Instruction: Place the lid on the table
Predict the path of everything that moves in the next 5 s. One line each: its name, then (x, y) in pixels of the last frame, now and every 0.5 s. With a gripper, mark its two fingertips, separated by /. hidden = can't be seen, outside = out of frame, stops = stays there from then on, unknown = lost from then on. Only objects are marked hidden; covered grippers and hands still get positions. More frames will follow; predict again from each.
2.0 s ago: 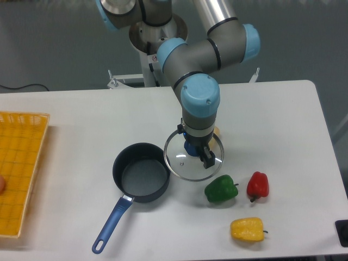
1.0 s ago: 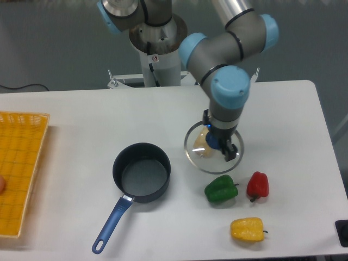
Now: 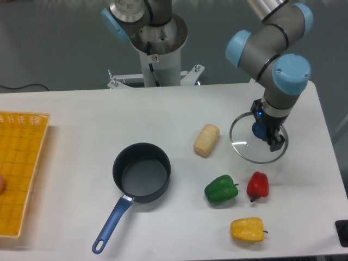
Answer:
glass lid with blue knob: (259, 138) (263, 140) (266, 142) (270, 145) (271, 146) (271, 148) (272, 150) stops
gripper: (264, 140)/(259, 130) (270, 144)/(265, 135) (275, 147)/(270, 138) (275, 147)/(271, 138) (276, 150)/(271, 141) (276, 152)/(272, 143) stops

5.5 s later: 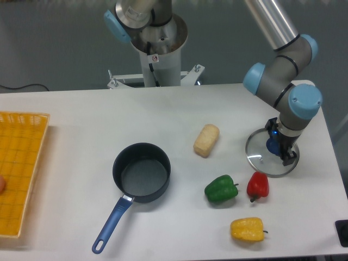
gripper: (277, 155)/(272, 145) (278, 157)/(271, 143) (279, 158)/(271, 142) (280, 158)/(272, 141) (281, 157)/(273, 140) (282, 157)/(273, 140) (280, 157)/(271, 140) (280, 157)/(271, 140) (280, 158)/(270, 139) (281, 160)/(270, 137) (283, 159)/(271, 136)

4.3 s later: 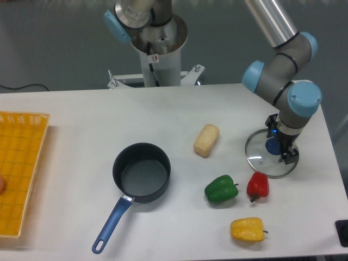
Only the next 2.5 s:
gripper: (281, 159)/(270, 138) (282, 159)/(271, 136) (284, 158)/(272, 135) (288, 156)/(275, 132) (284, 156)/(271, 132) (273, 157)/(259, 133)

